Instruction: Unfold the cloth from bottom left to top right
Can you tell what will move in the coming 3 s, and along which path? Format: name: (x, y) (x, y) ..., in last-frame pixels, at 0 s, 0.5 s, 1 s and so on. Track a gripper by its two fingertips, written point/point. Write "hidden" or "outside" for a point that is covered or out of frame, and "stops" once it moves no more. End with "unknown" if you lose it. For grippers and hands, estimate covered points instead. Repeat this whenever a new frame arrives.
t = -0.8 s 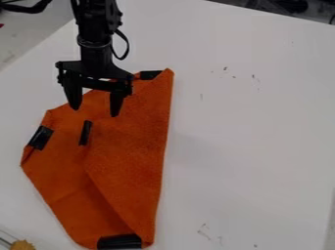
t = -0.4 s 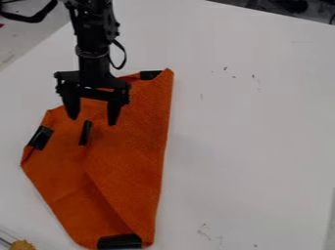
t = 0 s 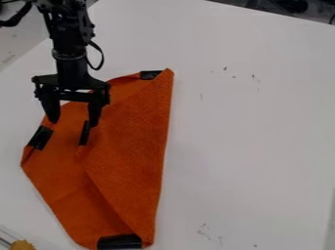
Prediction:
orange cloth with black tape: (104, 159) (104, 159) (104, 159) (103, 160) (101, 165) (112, 165) (129, 171)
black robot gripper: (54, 123)/(93, 127) (57, 136)/(94, 138) (65, 139)/(94, 142) (88, 142)/(94, 142) (107, 132)/(111, 133) (177, 142)/(183, 143) (224, 160)/(230, 161)

